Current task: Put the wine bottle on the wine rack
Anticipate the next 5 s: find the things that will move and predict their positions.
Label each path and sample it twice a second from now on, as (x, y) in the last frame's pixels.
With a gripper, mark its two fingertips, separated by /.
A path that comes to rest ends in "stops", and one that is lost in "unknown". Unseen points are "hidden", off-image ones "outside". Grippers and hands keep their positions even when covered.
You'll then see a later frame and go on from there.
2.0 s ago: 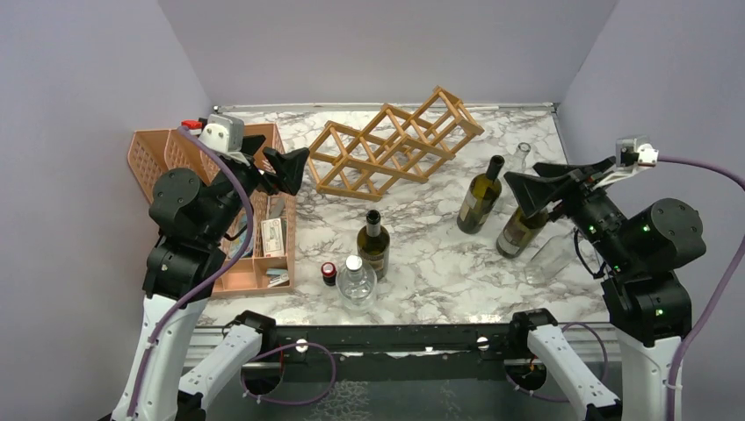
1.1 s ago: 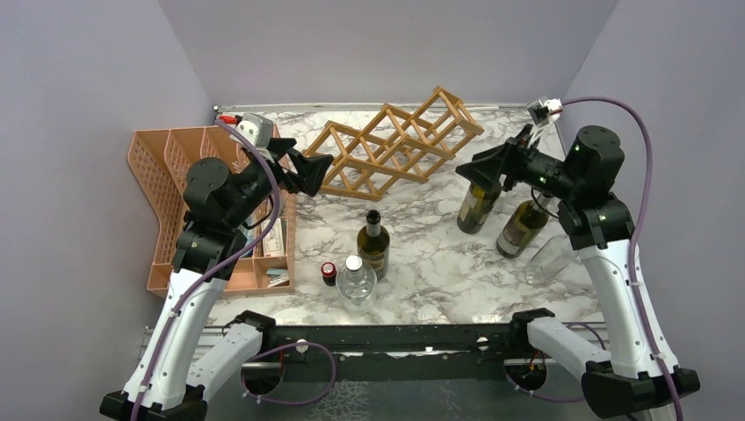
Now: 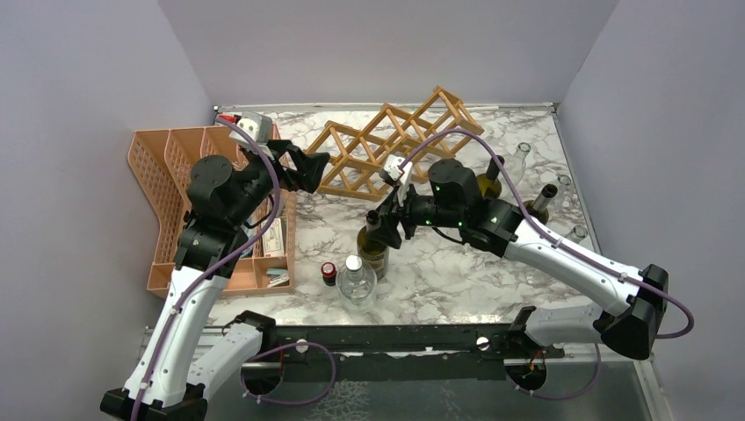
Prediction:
green wine bottle with silver neck: (372, 245) (372, 244) (386, 230) (406, 208) (417, 184) (424, 178) (423, 166) (422, 162) (420, 161) (417, 167) (417, 170)
robot's left gripper: (292, 140)/(328, 152) (303, 147)/(336, 160) (312, 154)/(342, 169) (362, 174)/(382, 197) (395, 182)/(413, 212) (405, 178)/(419, 208) (402, 167)/(417, 197) (398, 132)/(408, 164) (408, 130)/(407, 154) (415, 145)/(409, 161) (417, 149)/(410, 164)
robot's right gripper: (366, 234)/(375, 212) (363, 227)/(367, 215) (377, 212)/(382, 203) (411, 176)/(421, 170) (432, 149)/(443, 148) (442, 149)/(452, 147) (443, 160)/(466, 153) (493, 176)/(515, 162) (461, 195)/(487, 177) (446, 223)/(469, 206) (455, 214)/(485, 197)

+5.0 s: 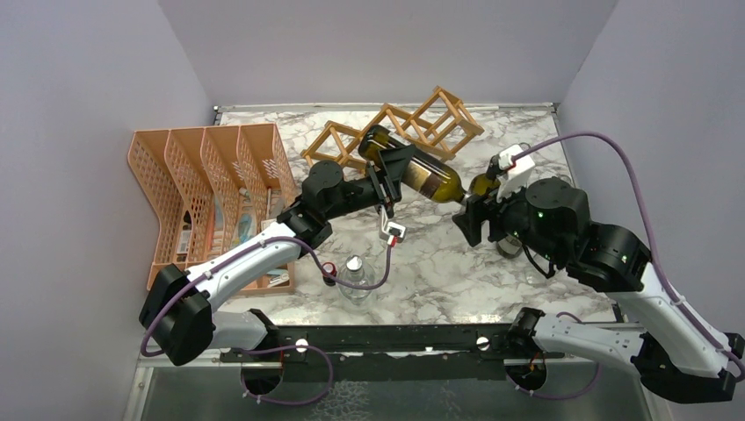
green wine bottle with silver neck: (417, 170) (414, 173) (413, 176) (417, 166) (423, 172) (428, 188) (409, 210) (407, 228) (402, 225) (394, 219) (385, 211)
robot's left gripper: (416, 148)/(410, 164) (418, 154)/(410, 170) (419, 153)/(410, 172) (417, 151)/(408, 171) (411, 132)/(410, 159) (358, 105)/(396, 140) (359, 143)/(394, 162) (332, 157)/(370, 167) (335, 165)/(370, 177) stops
robot's right gripper: (455, 215)/(484, 198) (442, 221)/(465, 207) (431, 229)/(448, 219) (432, 225)/(442, 219) (447, 202)/(459, 199) (440, 237)/(450, 233) (421, 253)/(430, 249) (420, 269)/(429, 266) (410, 266)/(419, 263) (405, 260)/(413, 257) (392, 249)/(401, 247)

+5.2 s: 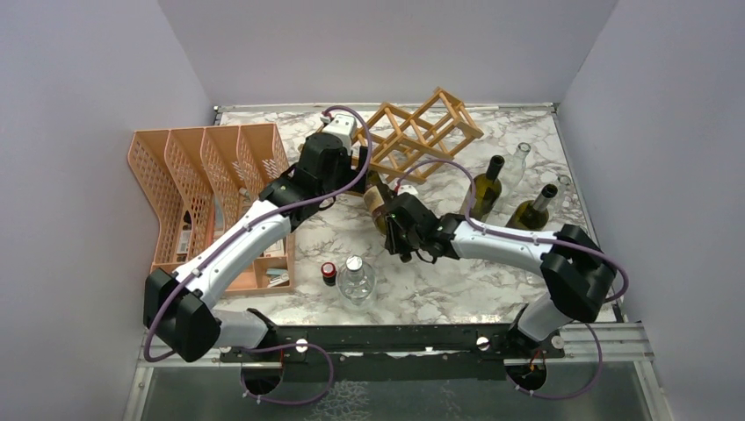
green wine bottle with silver neck: (381, 208) (377, 199) (374, 189) (369, 183) (362, 174) stops
green wine bottle with black neck: (481, 197) (481, 197) (481, 197) (481, 197) (481, 197) (481, 197) (481, 197) (481, 197) (477, 198) (465, 204) (441, 204)
robot's left gripper: (331, 164)/(364, 171) (325, 158)/(360, 165) (323, 158)/(358, 165) (322, 158)/(357, 165) (320, 157)/(355, 164) (316, 154)/(352, 162) (308, 148)/(346, 159) (316, 155)/(352, 169) (319, 158)/(355, 172) (347, 152)/(378, 167) (388, 175)/(411, 197)
robot's right gripper: (387, 245)/(396, 242) (381, 232)/(390, 230) (376, 223)/(385, 221) (371, 217)/(381, 215) (358, 198)/(370, 196) (354, 185)/(377, 183) (403, 168)/(429, 164) (472, 148)/(504, 151) (489, 161)/(502, 163) (483, 169)/(495, 169) (453, 163)/(463, 161)

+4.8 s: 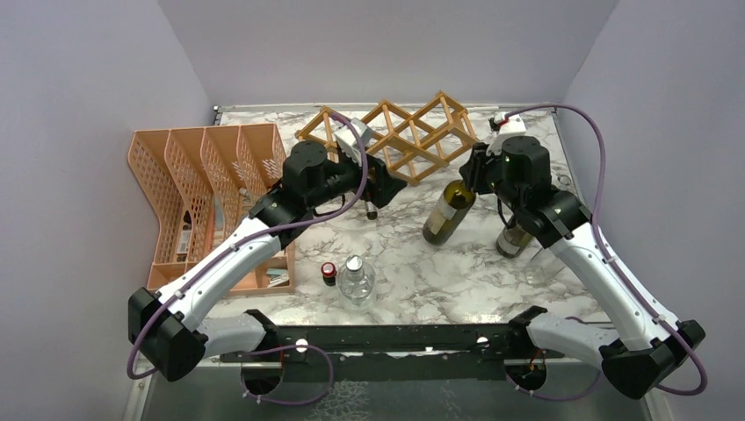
green wine bottle with black neck: (453, 206) (423, 200) (416, 197) (413, 202) (412, 205) (414, 197) (416, 186) (418, 168) stops
robot's left gripper: (380, 160)/(405, 180) (393, 183)/(414, 207) (402, 186)/(421, 213) (409, 195)/(421, 223) (411, 199)/(422, 231) (415, 200)/(424, 227) (406, 179)/(415, 212) (412, 133)/(417, 165) (421, 135)/(417, 160) (431, 138)/(424, 160) (433, 139)/(425, 160)
robot's right gripper: (463, 167)/(474, 166) (439, 156)/(448, 155) (431, 149)/(440, 148) (426, 152)/(434, 149) (423, 154)/(429, 149) (423, 154)/(429, 148) (450, 164)/(468, 144) (465, 173)/(487, 155) (455, 188)/(476, 174) (446, 205)/(465, 194) (441, 212)/(455, 204)

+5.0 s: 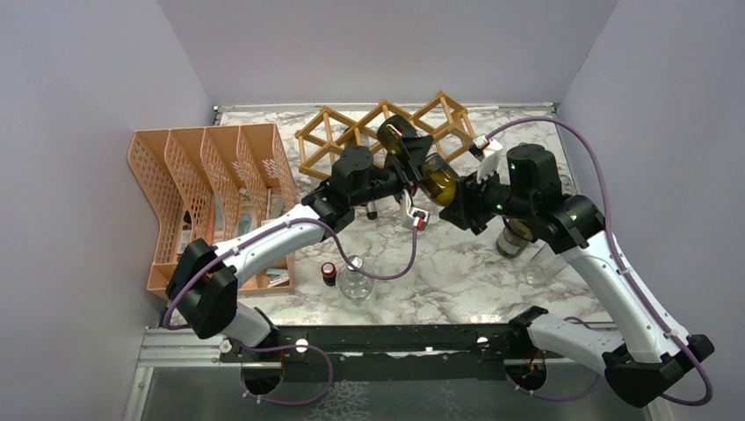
green wine bottle with black neck: (421, 165) (433, 161) (445, 157) (452, 161) (446, 179) (440, 197) (436, 201) (429, 196) (423, 186) (419, 174) (415, 166)
robot's left gripper: (433, 139)/(425, 160) (430, 137)/(421, 158) (431, 125)/(426, 152) (400, 76)/(428, 115) (333, 114)/(376, 120) (336, 138)/(377, 147) (342, 145)/(381, 156) (344, 144)/(383, 156) (346, 144)/(385, 157) stops
robot's right gripper: (441, 212)/(455, 204) (443, 211)/(451, 206) (459, 198)/(468, 194) (458, 215)/(467, 212) (451, 239)/(460, 237) (448, 245)/(457, 243) (442, 239)/(452, 238) (434, 231)/(442, 231) (424, 217)/(432, 217) (419, 207)/(428, 207) (415, 197)/(424, 196)

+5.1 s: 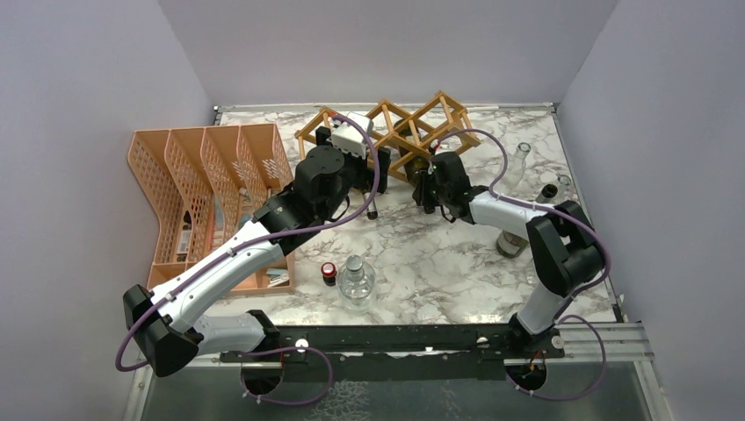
clear glass wine bottle: (509, 178) (509, 178) (509, 178) (509, 178) (508, 178) (507, 179) (505, 179) (495, 182) (469, 188) (454, 187) (451, 184)
robot's left gripper: (350, 145)/(389, 159) (350, 139)/(389, 156) (345, 139)/(384, 158) (333, 147)/(373, 166) (332, 145)/(372, 164) (337, 146)/(376, 165) (340, 147)/(378, 166) (356, 151)/(391, 175) (402, 166)/(427, 195) (424, 182)/(442, 214) (430, 188)/(441, 211)
robot's right gripper: (414, 195)/(423, 194) (407, 180)/(430, 177) (440, 166)/(467, 163) (470, 177)/(499, 172) (494, 154)/(528, 157) (509, 143)/(536, 147) (509, 147)/(521, 149) (504, 149)/(516, 150) (484, 157)/(494, 156) (471, 157)/(478, 156) (466, 156)/(473, 154)

